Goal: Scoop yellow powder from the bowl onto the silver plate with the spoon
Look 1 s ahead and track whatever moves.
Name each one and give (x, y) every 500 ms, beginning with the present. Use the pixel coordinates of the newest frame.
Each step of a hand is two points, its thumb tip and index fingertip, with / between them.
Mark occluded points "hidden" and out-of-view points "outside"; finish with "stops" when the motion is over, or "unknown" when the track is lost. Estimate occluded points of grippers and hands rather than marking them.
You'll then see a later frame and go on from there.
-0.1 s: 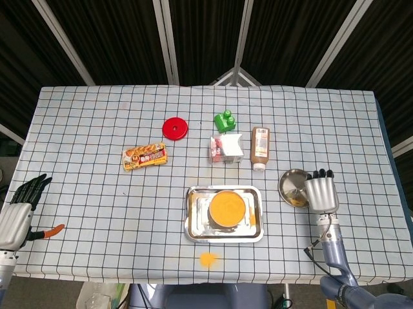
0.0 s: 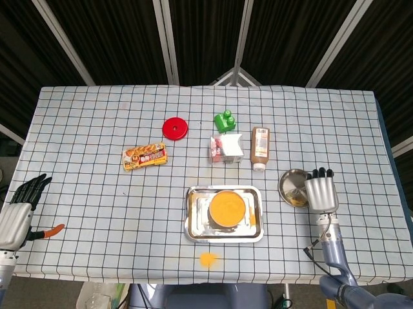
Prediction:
right robot hand: (312, 184)/(308, 175) (318, 182)/(315, 164) (328, 184)/(320, 160)

